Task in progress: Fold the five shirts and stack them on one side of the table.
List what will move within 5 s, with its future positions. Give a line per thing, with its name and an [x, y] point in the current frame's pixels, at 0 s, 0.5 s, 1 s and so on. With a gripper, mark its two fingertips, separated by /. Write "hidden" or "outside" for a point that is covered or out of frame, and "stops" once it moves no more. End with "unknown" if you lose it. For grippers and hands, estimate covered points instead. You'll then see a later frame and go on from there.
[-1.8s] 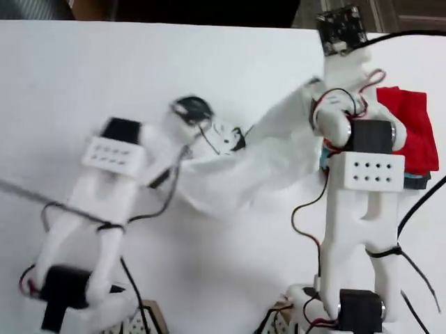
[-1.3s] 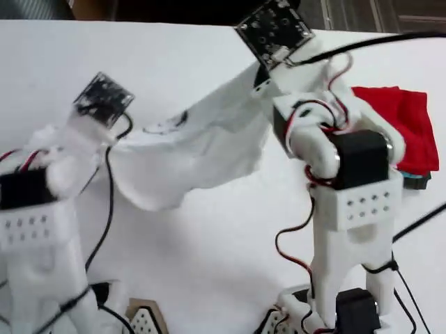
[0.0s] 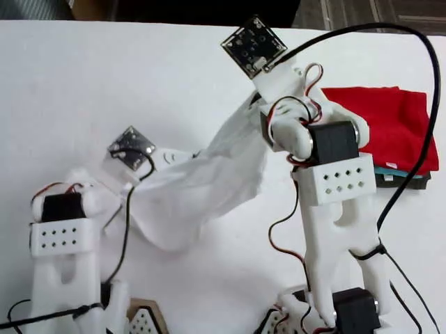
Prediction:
white printed shirt: [192, 180] [183, 179] [174, 178] [175, 180] [192, 189] [207, 199] [215, 239] [219, 237] [207, 183] [190, 158] [188, 154]
left gripper: [114, 193]/[105, 184] [86, 172]/[74, 163] [57, 150]/[44, 142] [29, 129]/[14, 126] [17, 135]/[1, 136] [14, 150]/[0, 152] [6, 180]/[0, 180] [8, 176]/[1, 172] [20, 130]/[5, 124] [36, 106]/[23, 103] [65, 87]/[54, 81]
right gripper: [257, 94]/[269, 90] [268, 82]/[281, 80] [280, 71]/[294, 69] [306, 66]/[324, 67] [351, 92]/[374, 99] [368, 95]/[392, 106] outside outside [361, 82]/[385, 92] [293, 45]/[308, 50] [272, 40]/[284, 43]

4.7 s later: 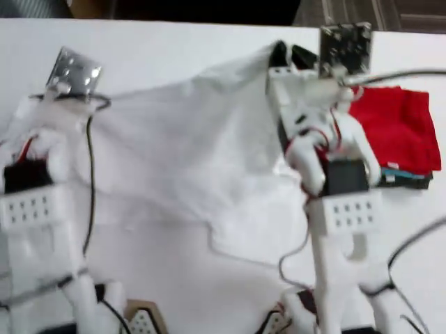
white printed shirt: [188, 157] [189, 154] [190, 152] [192, 156] [194, 166] [201, 176] [203, 183] [201, 186] [200, 188] [198, 190] [194, 191]
left gripper: [48, 102]/[35, 97] [70, 85]/[59, 80] [81, 81]/[71, 77] [91, 89]/[82, 85] [97, 123]/[88, 120] [100, 170]/[91, 165] [100, 197]/[91, 192] [99, 203]/[89, 198] [97, 207]/[88, 202] [95, 210]/[86, 205] [98, 193]/[75, 181]
right gripper: [281, 42]/[294, 46] [271, 41]/[283, 44] [271, 44]/[281, 45] [271, 58]/[281, 58] [280, 94]/[290, 93] [296, 127]/[305, 126] [302, 166]/[311, 164] [303, 191]/[312, 188] [304, 201]/[313, 198] [305, 211]/[314, 207] [286, 194]/[302, 186]

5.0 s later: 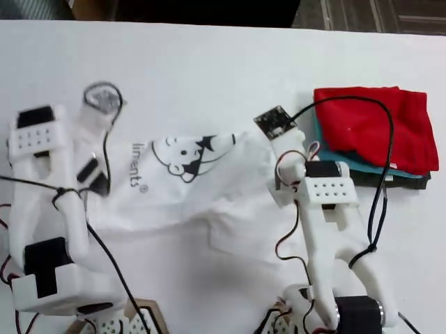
left gripper: [98, 193]/[75, 181] [95, 167]/[72, 159] [93, 160]/[71, 153] [92, 161]/[71, 154] [98, 160]/[75, 158] [98, 161]/[75, 159] [98, 163]/[75, 162] [99, 164]/[81, 163] [95, 161]/[86, 160] [95, 154]/[87, 152] [94, 143]/[82, 143]
right gripper: [286, 194]/[302, 186] [286, 194]/[302, 186] [286, 193]/[302, 185] [283, 191]/[300, 182] [283, 191]/[300, 182] [282, 191]/[299, 182] [282, 191]/[299, 182] [282, 191]/[299, 182] [282, 191]/[299, 182] [279, 187]/[296, 178] [271, 181]/[288, 172]

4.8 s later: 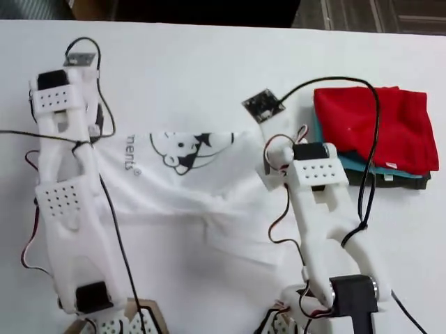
left gripper: [93, 143]/[85, 142] [94, 145]/[77, 144] [123, 143]/[100, 138] [131, 153]/[108, 148] stops
right gripper: [275, 181]/[291, 173] [266, 181]/[282, 171] [250, 164]/[267, 155] [255, 166]/[270, 158] [280, 164]/[295, 157] [289, 155]/[306, 150] [269, 171]/[286, 163] [243, 214]/[259, 201] [239, 235]/[254, 223] [240, 241]/[252, 231] [240, 255]/[249, 246]

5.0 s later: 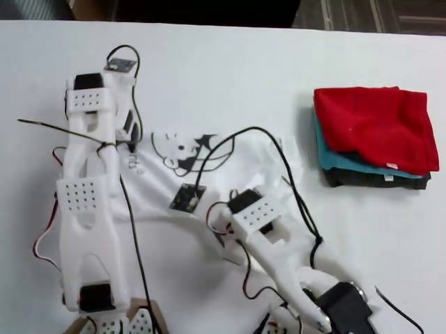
left gripper: [131, 152]/[108, 148] [130, 152]/[108, 148] [107, 150]/[89, 148] [108, 156]/[92, 153] [109, 163]/[96, 159] [109, 166]/[98, 163] stops
right gripper: [240, 255]/[249, 246] [228, 232]/[239, 222] [231, 241]/[244, 229] [230, 235]/[243, 223] [229, 229]/[243, 216] [227, 235]/[241, 222] [222, 260]/[236, 245] [220, 253]/[235, 238] [219, 250]/[234, 236] [224, 236]/[237, 223] [223, 245]/[236, 232]

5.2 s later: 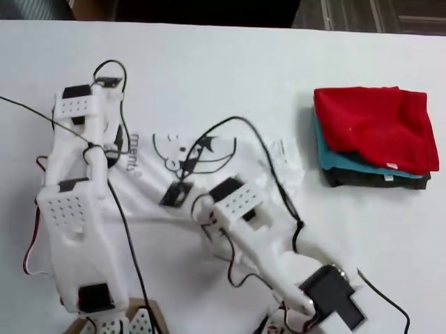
white printed shirt: [194, 185] [194, 186] [194, 184] [194, 180] [193, 175] [193, 170] [192, 166] stops
right gripper: [222, 251]/[235, 239] [220, 264]/[231, 251] [222, 246]/[229, 239] [223, 219]/[230, 213] [224, 192]/[231, 186] [226, 168]/[233, 163] [229, 149]/[237, 144] [239, 127]/[254, 120] [220, 141]/[237, 131] [191, 166]/[206, 154] [187, 177]/[202, 164]

